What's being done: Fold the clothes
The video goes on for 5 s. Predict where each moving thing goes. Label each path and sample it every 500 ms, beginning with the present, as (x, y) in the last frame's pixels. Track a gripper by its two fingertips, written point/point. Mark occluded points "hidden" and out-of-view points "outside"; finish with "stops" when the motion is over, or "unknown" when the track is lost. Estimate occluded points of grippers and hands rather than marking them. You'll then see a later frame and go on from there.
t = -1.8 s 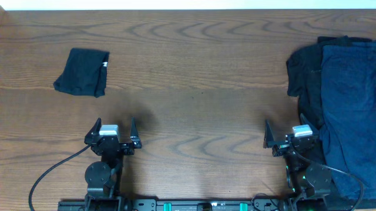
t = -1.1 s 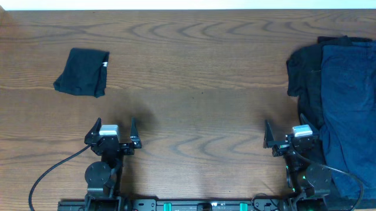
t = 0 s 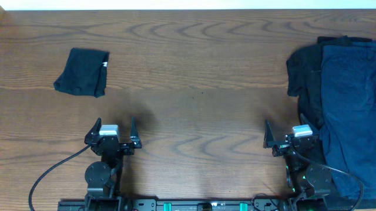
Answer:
robot's right gripper: (266, 121)/(299, 114) (266, 121)/(299, 114) (266, 121)/(299, 114) (267, 120)/(299, 114) (282, 113)/(321, 108) (307, 84)/(353, 82) (325, 40)/(371, 44) (336, 34)/(368, 38) (326, 43)/(349, 46) (321, 60)/(337, 62) (328, 58)/(335, 59)

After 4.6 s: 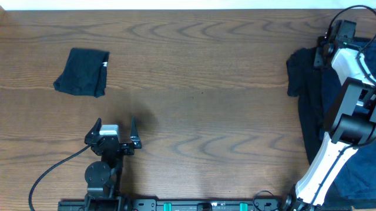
navy blue shorts: (352, 116) (349, 117) (345, 118) (322, 118) (262, 113) (237, 112) (234, 111) stops
robot's left gripper: (101, 120)/(133, 119) (101, 120)/(133, 119) (101, 120)/(133, 119) (101, 120)/(133, 119) (101, 120)/(133, 119) (101, 120)/(133, 119) (101, 120)/(133, 119) (101, 120)/(133, 119) (101, 119)/(133, 119) (116, 111)/(148, 120) (116, 87)/(148, 93)
robot's right gripper: (323, 60)/(338, 61) (330, 57)/(336, 57) (341, 49)/(341, 49) (278, 47)/(278, 47) (189, 76)/(191, 75) (160, 99)/(170, 92) (218, 78)/(233, 74) (262, 75)/(292, 78) (266, 75)/(295, 78) stops

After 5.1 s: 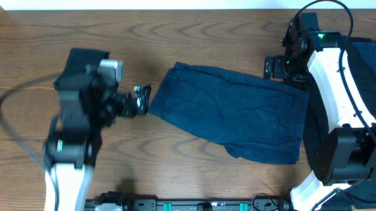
navy blue shorts: (234, 111) (234, 111) (234, 111) (234, 111) (224, 109) (218, 108) (213, 107) (209, 108) stops
robot's left gripper: (119, 82)/(150, 86) (162, 88)/(186, 92) (180, 92)/(181, 92) (186, 99)/(186, 99) (171, 101)/(172, 100) (166, 102)/(166, 102) (162, 108)/(162, 108) (160, 103)/(160, 103) (155, 106)/(155, 106) stops
robot's right gripper: (266, 76)/(295, 79) (266, 76)/(295, 79) (266, 76)/(295, 79) (266, 76)/(295, 79) (266, 76)/(295, 79) (266, 76)/(295, 79) (266, 76)/(295, 79) (266, 76)/(295, 79) (266, 76)/(295, 79) (265, 74)/(295, 77) (268, 80)/(268, 80)

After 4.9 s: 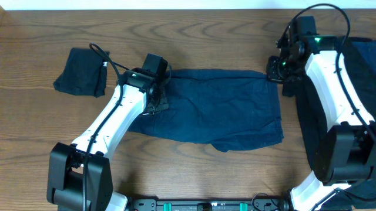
robot's left gripper: (154, 107)/(154, 107) (154, 107)/(155, 107) (153, 108)/(154, 107) (153, 108)/(154, 107) (153, 108)/(154, 107) (153, 108)/(154, 107) (153, 108)/(154, 107) (153, 108)/(154, 107) (137, 94)/(154, 89) (130, 87)/(143, 79) (137, 92)/(148, 85)
robot's right gripper: (270, 79)/(270, 79) (264, 82)/(274, 84) (263, 83)/(274, 86) (260, 78)/(273, 82) (260, 78)/(272, 81) (259, 80)/(269, 83) (258, 80)/(266, 82) (261, 84)/(261, 84) (262, 89)/(262, 89) stops

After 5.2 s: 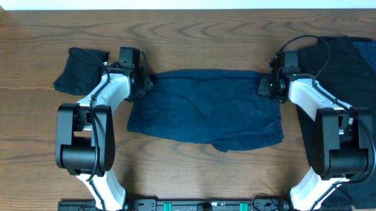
navy blue shorts: (209, 108) (208, 109) (208, 109) (208, 114) (208, 120) (209, 126) (208, 117) (208, 103) (206, 92) (203, 89) (200, 85)
robot's left gripper: (138, 92)/(148, 86) (143, 89)/(144, 88) (141, 82)/(142, 82) (138, 110)/(139, 110) (142, 128)/(143, 128) (154, 138)/(155, 138) (156, 141)/(157, 141) (149, 109)/(149, 109) (148, 93)/(148, 93) (134, 80)/(134, 80) (132, 72)/(132, 72)
robot's right gripper: (262, 89)/(263, 89) (263, 89)/(263, 89) (265, 86)/(265, 86) (270, 108)/(270, 108) (272, 128)/(272, 128) (267, 144)/(267, 144) (263, 137)/(263, 137) (256, 114)/(256, 114) (257, 100)/(257, 100) (255, 96)/(255, 96) (259, 94)/(259, 94)

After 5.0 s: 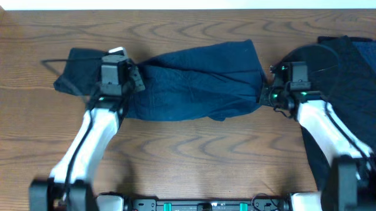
navy blue shorts: (200, 84) (199, 88) (198, 105) (195, 117) (195, 118) (195, 118) (195, 118) (200, 119) (202, 119) stops
robot's left gripper: (132, 72)/(132, 72) (128, 119)/(129, 118) (128, 147)/(129, 147) (114, 159)/(142, 146) (127, 139)/(131, 137) (141, 133)/(142, 133) (150, 133)/(151, 132) (146, 130)/(147, 130) (142, 133)/(155, 128) (146, 141)/(159, 135) (144, 144)/(159, 136)
robot's right gripper: (260, 94)/(260, 94) (268, 126)/(268, 126) (273, 148)/(273, 148) (267, 148)/(284, 154) (271, 137)/(271, 137) (263, 149)/(263, 149) (261, 152)/(261, 152) (271, 154)/(273, 155) (262, 136)/(271, 140) (257, 121)/(267, 124) (244, 96)/(253, 95)

